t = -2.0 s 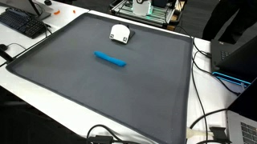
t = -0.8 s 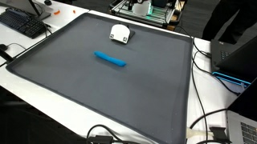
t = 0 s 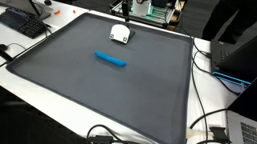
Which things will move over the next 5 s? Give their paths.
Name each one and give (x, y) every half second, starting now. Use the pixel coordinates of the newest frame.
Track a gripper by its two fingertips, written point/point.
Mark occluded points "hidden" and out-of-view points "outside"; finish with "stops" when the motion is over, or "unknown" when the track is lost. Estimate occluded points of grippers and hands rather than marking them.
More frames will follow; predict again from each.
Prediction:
white dough scraper: (120, 34) (120, 34) (120, 34) (120, 34) (120, 34) (120, 34) (119, 33) (118, 32) (115, 30) (114, 25) (117, 26)
gripper: (128, 12)/(127, 22) (127, 20)/(123, 27) (126, 23)/(121, 30) (126, 24)/(121, 32) (124, 26)/(119, 33) (123, 28)/(119, 34) (122, 31)/(120, 33) (120, 32)/(120, 32) (116, 30)/(116, 30) (116, 24)/(116, 25) (122, 24)/(122, 24)

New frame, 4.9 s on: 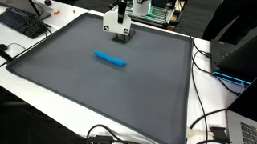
white dough scraper: (117, 23) (119, 32) (117, 40) (114, 43) (115, 47) (116, 51) (117, 56) (117, 58) (116, 60) (117, 61) (119, 61)
gripper: (120, 23)/(120, 23) (122, 30)/(123, 31) (120, 38)/(121, 39) (116, 40)/(117, 40) (119, 42)/(120, 42) (121, 46)/(122, 46) (120, 51)/(121, 52) (119, 54)/(119, 55) (118, 55)/(119, 56) (119, 56)/(120, 56) (121, 57)/(122, 57)

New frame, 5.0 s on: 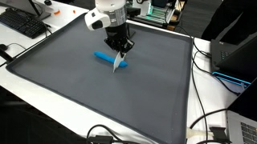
white dough scraper: (119, 61) (122, 62) (123, 61) (117, 59) (112, 57) (111, 56) (112, 56) (113, 57) (114, 57) (116, 57) (116, 57)
blue dough piece: (123, 64) (127, 65) (129, 65) stops
gripper: (121, 57)/(122, 57) (124, 57)/(125, 57) (125, 56)/(126, 56) (119, 53)/(119, 53) (114, 52)/(115, 52) (113, 52)/(114, 52) (114, 52)/(115, 52) (115, 52)/(115, 53) (116, 53)/(117, 53) (118, 53)/(118, 53) (118, 53)/(119, 53)

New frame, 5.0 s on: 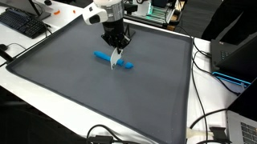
white dough scraper: (116, 57) (111, 54) (108, 52) (107, 52) (107, 52) (108, 53) (109, 54) (109, 54) (106, 52) (101, 49) (99, 48)
gripper: (118, 53)/(119, 53) (114, 49)/(115, 49) (109, 47)/(110, 47) (108, 47)/(109, 48) (108, 49)/(109, 49) (109, 50)/(110, 50) (111, 50)/(112, 51) (111, 50)/(112, 51) (109, 48)/(109, 49) (103, 45)/(104, 45) (101, 44)/(102, 44)

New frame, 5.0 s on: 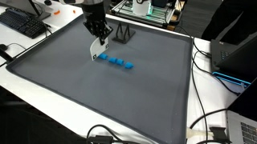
white dough scraper: (99, 48) (97, 47) (98, 49) (99, 50) (100, 50) (101, 48) (103, 42) (105, 37) (119, 29) (120, 29) (121, 29)
gripper: (101, 44)/(102, 44) (99, 44)/(100, 44) (100, 46)/(101, 46) (101, 46)/(102, 47) (103, 47)/(103, 48) (104, 46)/(105, 46) (106, 43)/(106, 44) (108, 35)/(108, 35) (122, 27)/(122, 28) stops

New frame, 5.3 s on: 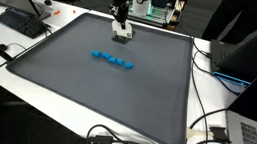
gripper: (124, 29)/(124, 29) (123, 30)/(123, 30) (122, 31)/(122, 31) (123, 32)/(122, 32) (122, 32)/(122, 32) (122, 33)/(122, 33) (121, 33)/(121, 33) (122, 33)/(121, 34) (122, 33)/(122, 34) (124, 31)/(121, 35) (122, 24)/(119, 32)

